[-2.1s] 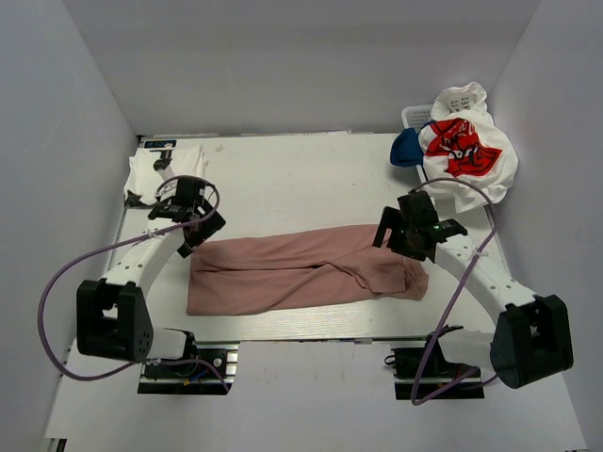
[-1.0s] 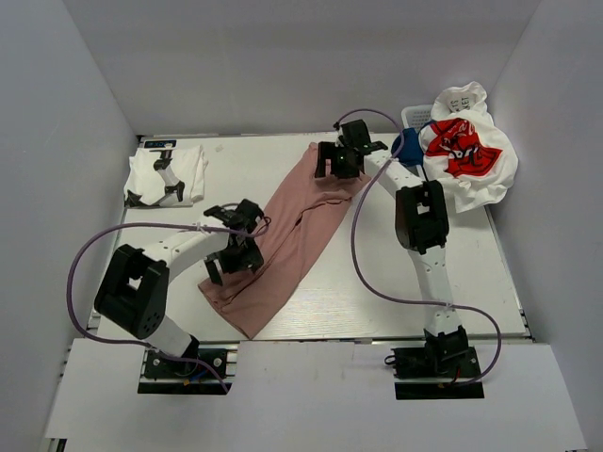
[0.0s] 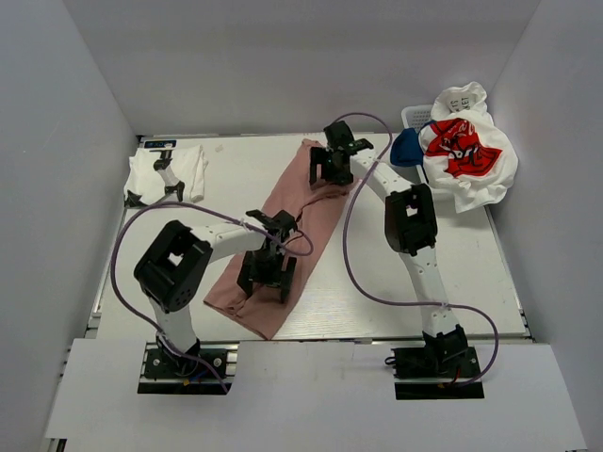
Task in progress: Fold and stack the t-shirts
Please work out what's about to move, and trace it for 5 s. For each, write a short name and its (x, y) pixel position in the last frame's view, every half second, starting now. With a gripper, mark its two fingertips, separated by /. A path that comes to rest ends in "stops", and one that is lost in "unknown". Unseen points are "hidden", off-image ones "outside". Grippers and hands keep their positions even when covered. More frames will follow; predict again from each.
dusty pink t-shirt: (286, 237) (301, 229) (305, 226) (305, 226) (305, 226) (305, 227) (308, 226) (310, 209) (310, 199) stops
robot's left gripper: (254, 296)/(284, 301) (293, 282)/(322, 281) (307, 281)/(338, 282) (255, 291)/(286, 287) (242, 305)/(267, 297) (267, 303)/(267, 303) (270, 314)/(270, 314) (286, 249)/(286, 249) (282, 203)/(282, 203) (278, 198)/(287, 196) (252, 210)/(280, 204)
robot's right gripper: (312, 184)/(336, 185) (313, 160)/(334, 166) (314, 158)/(336, 159) (321, 206)/(347, 203) (310, 306)/(335, 301) (318, 314)/(326, 313) (331, 314)/(331, 314) (332, 259)/(332, 259) (337, 209)/(337, 209) (333, 203)/(338, 204) (312, 209)/(337, 208)

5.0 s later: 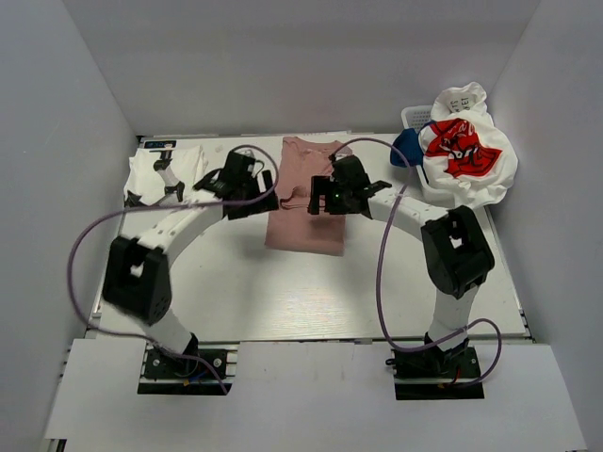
dusty pink t-shirt: (309, 197) (308, 193) (307, 191) (307, 191) (305, 188) (309, 178) stops
robot's left gripper: (248, 213)/(276, 207) (223, 255)/(251, 244) (224, 255)/(252, 244) (226, 261)/(254, 251) (226, 263)/(254, 253) (226, 264)/(254, 254) (238, 241)/(266, 234) (262, 225)/(277, 223) (273, 223)/(281, 222) (265, 221)/(276, 218) (275, 220)/(275, 220)
robot's right gripper: (309, 210)/(334, 209) (293, 205)/(316, 203) (304, 149)/(328, 150) (287, 212)/(310, 204) (283, 201)/(305, 193) (298, 159)/(322, 155) (315, 172)/(341, 172) (326, 216)/(351, 220) (327, 222)/(349, 228) (328, 219)/(341, 223) (333, 223)/(335, 224)

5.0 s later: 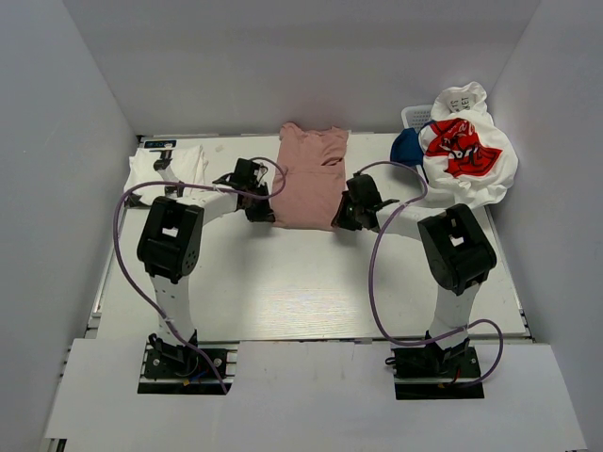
dusty pink t-shirt: (309, 178) (308, 204) (307, 222) (311, 217) (312, 208) (310, 204) (308, 203) (303, 200) (301, 199) (301, 198) (297, 204)
robot's left gripper: (274, 220)/(274, 220) (275, 244)/(275, 244) (274, 238)/(274, 238) (270, 188)/(270, 188) (266, 183)/(266, 183) (251, 175)/(274, 164) (281, 188)/(305, 183) (272, 194)/(296, 191) (269, 187)/(294, 185) (273, 216)/(296, 216) (258, 217)/(284, 214)
robot's right gripper: (333, 223)/(335, 224) (342, 248)/(342, 248) (343, 238)/(343, 238) (343, 195)/(343, 195) (333, 172)/(333, 172) (320, 167)/(341, 175) (310, 164)/(331, 170) (302, 155)/(320, 162) (301, 166)/(321, 168) (304, 206)/(321, 212) (311, 217)/(331, 220)

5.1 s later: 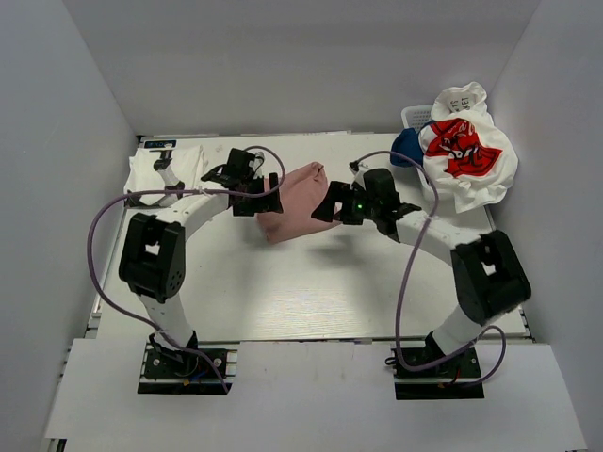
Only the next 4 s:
dusty pink t-shirt: (297, 204) (297, 204) (295, 202) (266, 192) (214, 170) (191, 160) (179, 171) stops
robot's left gripper: (254, 214)/(281, 210) (248, 215)/(271, 208) (273, 205)/(273, 205) (244, 180)/(244, 180) (200, 148)/(201, 148) (172, 136)/(172, 137) (162, 154)/(163, 154) (126, 153)/(155, 156) (143, 144)/(173, 137)
robot's right gripper: (313, 214)/(333, 216) (322, 211)/(344, 212) (325, 210)/(349, 212) (334, 212)/(359, 215) (344, 212)/(371, 214) (344, 215)/(370, 218) (346, 215)/(373, 218) (346, 220)/(372, 223) (343, 211)/(370, 213)

